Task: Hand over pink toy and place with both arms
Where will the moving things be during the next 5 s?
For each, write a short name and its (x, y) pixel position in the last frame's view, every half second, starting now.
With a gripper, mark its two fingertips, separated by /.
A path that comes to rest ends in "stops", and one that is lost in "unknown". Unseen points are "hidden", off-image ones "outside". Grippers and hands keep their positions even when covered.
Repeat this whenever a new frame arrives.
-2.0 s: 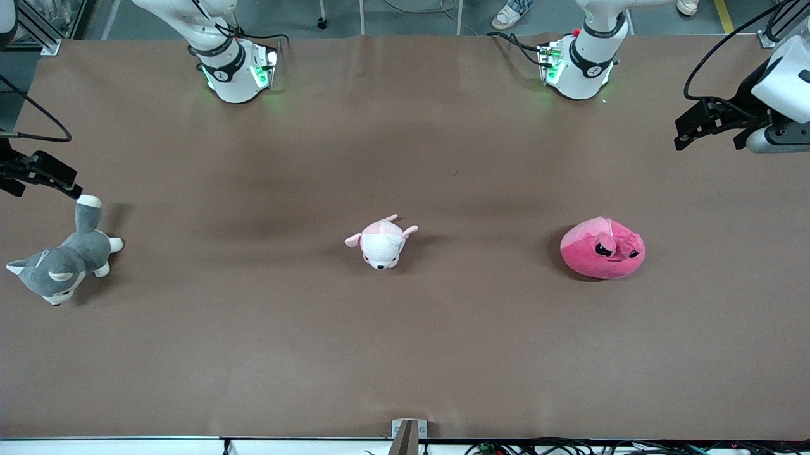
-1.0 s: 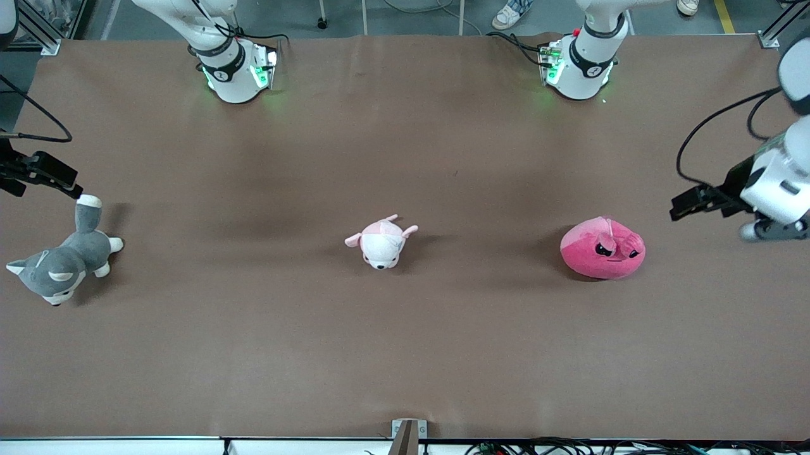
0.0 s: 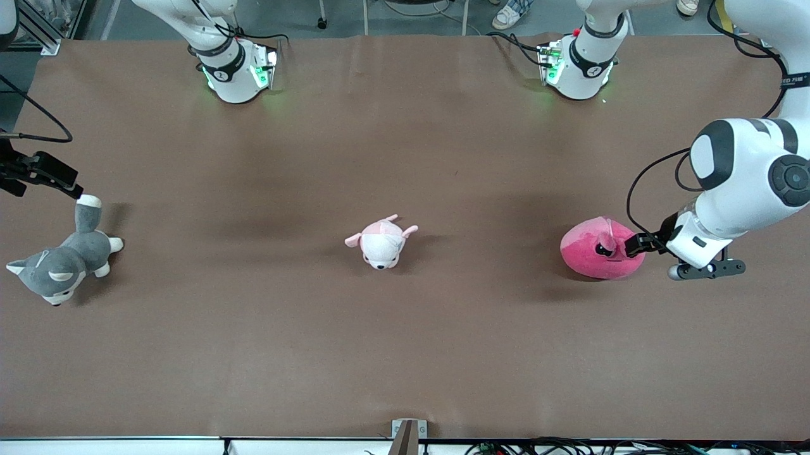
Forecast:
round bright pink plush toy: (602, 249) (602, 249) (601, 249) (581, 240) (560, 232) (515, 213) (434, 177) (353, 141) (325, 142) (301, 140) (292, 143)
robot's left gripper: (630, 254)/(660, 251) (629, 253)/(647, 250) (632, 251)/(637, 250) (634, 255)/(638, 254) (611, 234)/(615, 234) (524, 188)/(528, 188) (439, 136)/(443, 136) (365, 113)/(369, 113) (326, 115)/(330, 115) (296, 114)/(300, 114) (288, 124)/(291, 124)
robot's right gripper: (25, 192)/(78, 194) (25, 192)/(78, 194) (25, 192)/(78, 194) (26, 192)/(78, 194) (26, 192)/(78, 194) (27, 192)/(79, 194) (27, 192)/(79, 194) (54, 187)/(102, 185) (133, 177)/(159, 166) (209, 168)/(229, 152) (221, 154)/(243, 138)

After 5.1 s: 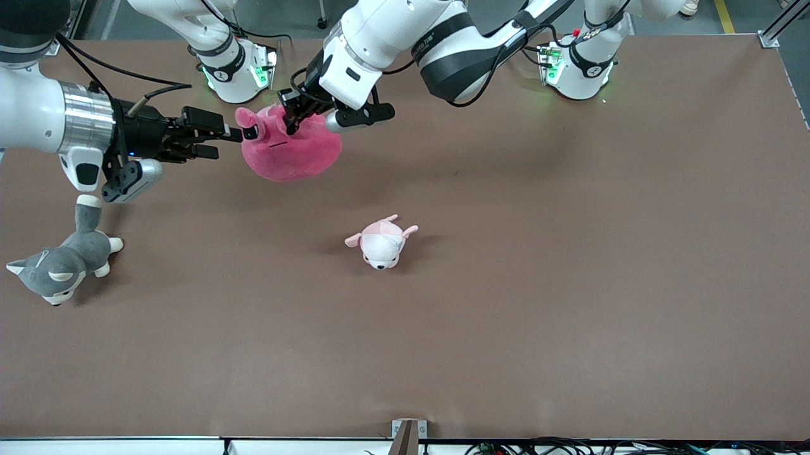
round bright pink plush toy: (291, 144) (290, 147) (289, 148) (289, 150) (292, 152) (260, 169) (215, 193) (227, 231) (217, 247) (211, 252) (219, 255)
robot's left gripper: (286, 123)/(289, 123) (284, 124)/(287, 124) (284, 127)/(288, 126) (285, 128)/(288, 127) (286, 131)/(290, 130) (276, 133)/(306, 128) (323, 155)/(365, 147) (435, 192)/(481, 180) (534, 233)/(582, 220) (626, 230)/(677, 218) (653, 211)/(708, 202)
robot's right gripper: (219, 152)/(242, 136) (221, 143)/(247, 127) (229, 134)/(255, 116) (237, 132)/(258, 118) (249, 126)/(252, 123) (244, 129)/(247, 127) (202, 166)/(205, 165) (186, 209)/(189, 208) (180, 227)/(182, 227) (184, 235)/(186, 235) (189, 238)/(191, 237)

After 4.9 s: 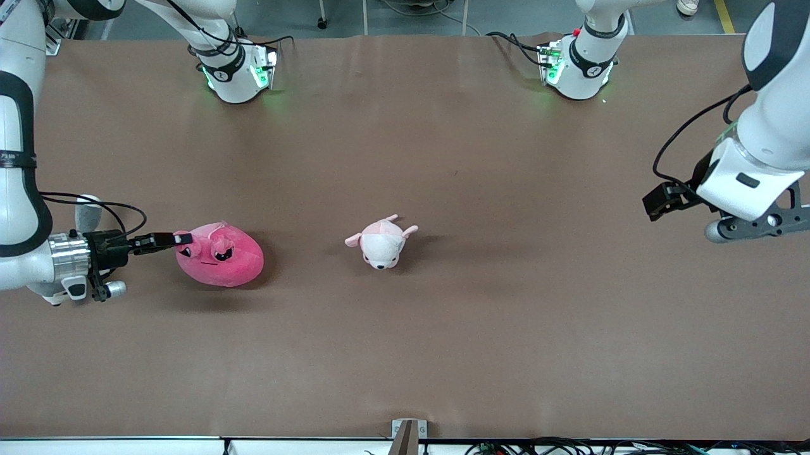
robot's left gripper: (653, 216)/(708, 207) (675, 178)/(730, 171) (682, 164)/(738, 160) (682, 161)/(738, 159) (680, 160)/(736, 158) (677, 157)/(733, 156) (673, 156)/(728, 156) stops
robot's right gripper: (189, 238)/(191, 237) (195, 239)/(196, 238) (195, 239)/(196, 238) (183, 247)/(190, 243) (107, 248)/(133, 240) (53, 216)/(107, 212) (7, 218)/(63, 219) (3, 230)/(59, 230) (2, 227)/(58, 228) (5, 212)/(61, 213) (22, 189)/(76, 190)

